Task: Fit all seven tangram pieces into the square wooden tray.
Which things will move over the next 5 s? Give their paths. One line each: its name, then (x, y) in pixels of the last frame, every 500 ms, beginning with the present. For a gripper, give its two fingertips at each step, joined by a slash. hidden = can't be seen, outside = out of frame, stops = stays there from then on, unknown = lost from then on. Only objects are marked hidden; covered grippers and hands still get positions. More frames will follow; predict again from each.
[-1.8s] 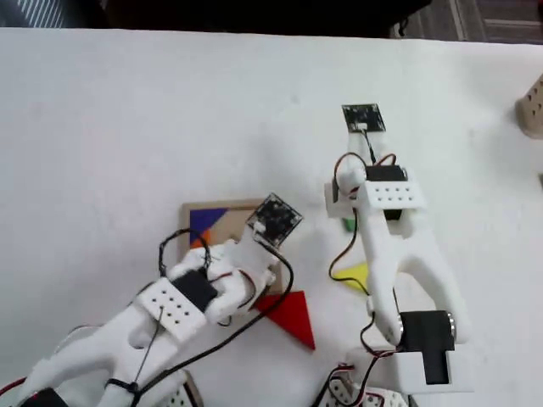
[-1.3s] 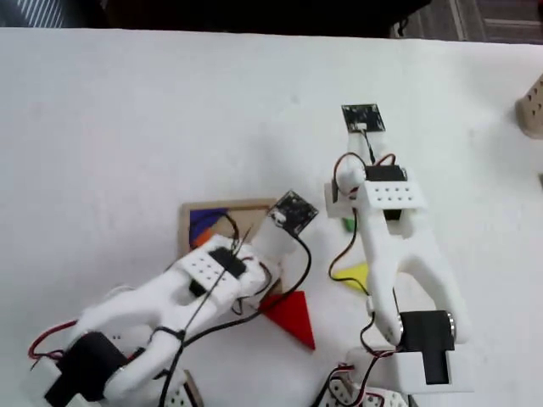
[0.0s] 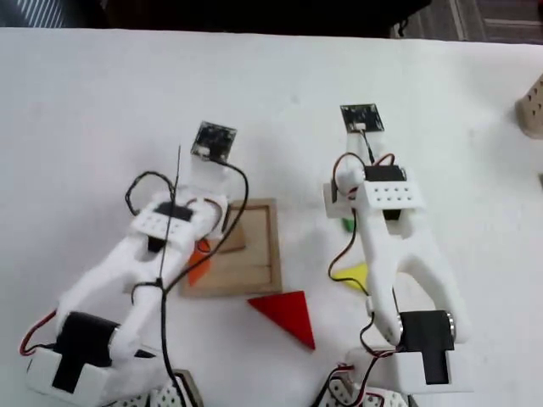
left gripper: (214, 231)/(204, 226) (217, 233)/(207, 229) (238, 244)/(228, 237) (245, 246)/(236, 240) (246, 248)/(236, 242) (246, 250)/(236, 244) (245, 253)/(236, 247) (236, 249)/(227, 243) (231, 249)/(221, 244) (221, 245)/(211, 240) (216, 245)/(207, 239)

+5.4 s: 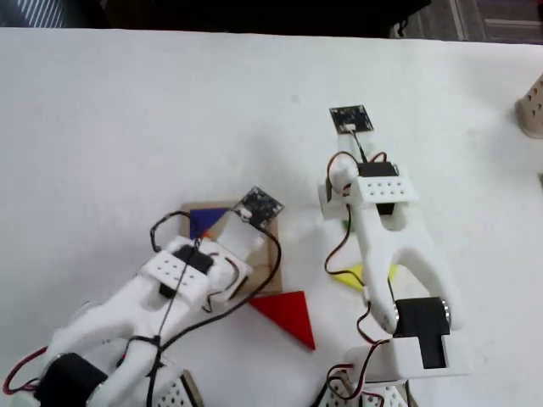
green square piece: (358, 218) (358, 218) (358, 218) (358, 218) (358, 217) (357, 216) (356, 215) (356, 215) (353, 215) (327, 219) hidden
left gripper: (233, 257)/(226, 249) (227, 254)/(218, 246) (214, 250)/(205, 244) (198, 241)/(188, 237) (171, 216)/(160, 214) (165, 207)/(154, 205) (167, 209)/(156, 207) stops
right gripper: (333, 217)/(368, 211) (333, 217)/(368, 211) (333, 217)/(368, 211) (334, 217)/(370, 211) (338, 216)/(375, 210) (337, 218)/(373, 209) (340, 219)/(370, 210) (342, 220)/(369, 210) (340, 220)/(367, 210) (314, 225)/(340, 214) (284, 235)/(309, 219)

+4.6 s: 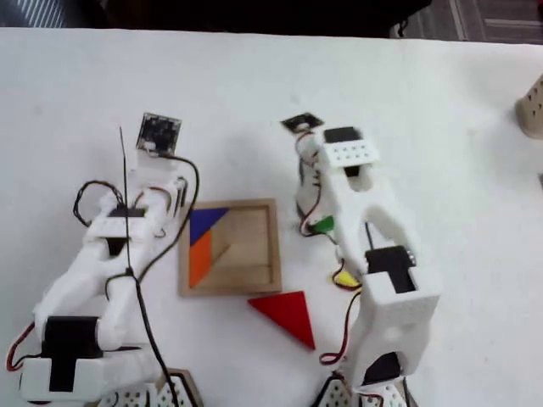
green square piece: (321, 220) hidden hidden hidden (244, 235) hidden hidden hidden hidden (246, 235) (246, 235)
left gripper: (167, 212)/(156, 209) (167, 212)/(156, 209) (166, 212)/(155, 209) (170, 212)/(159, 210) (177, 213)/(166, 210) (222, 229)/(212, 224) (247, 243)/(238, 236) (242, 244)/(233, 237) (231, 240)/(221, 234) (227, 230)/(218, 225) (235, 236)/(226, 230)
right gripper: (308, 226)/(333, 215) (278, 237)/(302, 220) (247, 247)/(271, 226) (270, 240)/(297, 223) (329, 222)/(361, 215) (358, 210)/(390, 211) (368, 205)/(400, 209) stops

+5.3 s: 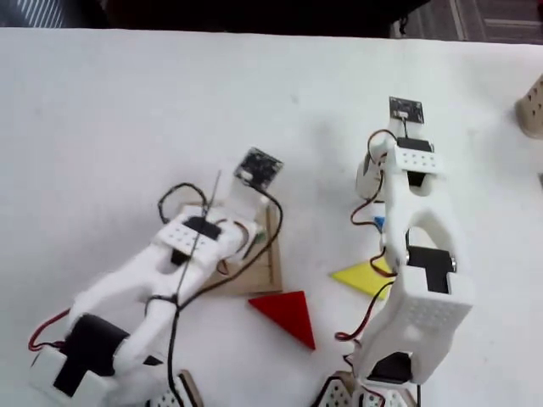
green square piece: (246, 235) (246, 235) hidden hidden hidden hidden (229, 227) (227, 226) (227, 226) hidden hidden
left gripper: (240, 239)/(231, 233) (242, 237)/(232, 231) (252, 244)/(243, 237) (252, 241)/(244, 233) (243, 235)/(234, 228) (232, 240)/(223, 234) (230, 247)/(222, 240) (236, 249)/(228, 242) (228, 247)/(220, 239) (222, 245)/(214, 237) (227, 241)/(218, 234)

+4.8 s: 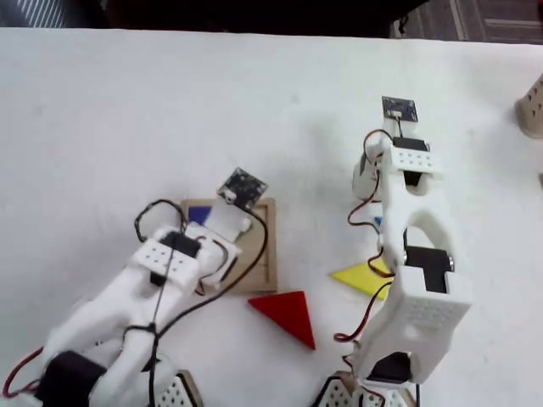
left gripper: (222, 244)/(214, 237) (233, 237)/(224, 230) (243, 231)/(235, 224) (229, 226)/(220, 220) (226, 244)/(217, 237) (232, 257)/(224, 249) (231, 255)/(224, 247) (229, 252)/(221, 244) (230, 250)/(221, 242) stops

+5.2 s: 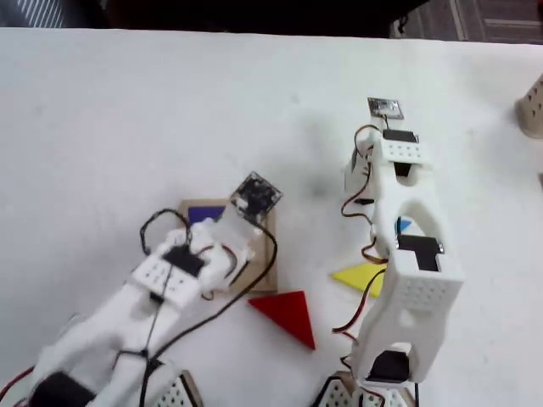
small blue triangle: (392, 226) hidden hidden (392, 226) (392, 226) (392, 226) (392, 226) (392, 226) (394, 221) (396, 215) hidden
left gripper: (232, 247)/(224, 239) (203, 244)/(193, 239) (179, 239)/(169, 236) (174, 235)/(164, 232) (180, 232)/(170, 229) stops
right gripper: (356, 203)/(389, 204) (356, 214)/(388, 215) (365, 224)/(396, 227) (381, 229)/(410, 237) (383, 230)/(411, 240) (383, 229)/(407, 235) (387, 233)/(406, 223) (391, 237)/(404, 211) (393, 233)/(406, 208) (400, 211)/(413, 190) (407, 191)/(420, 174)

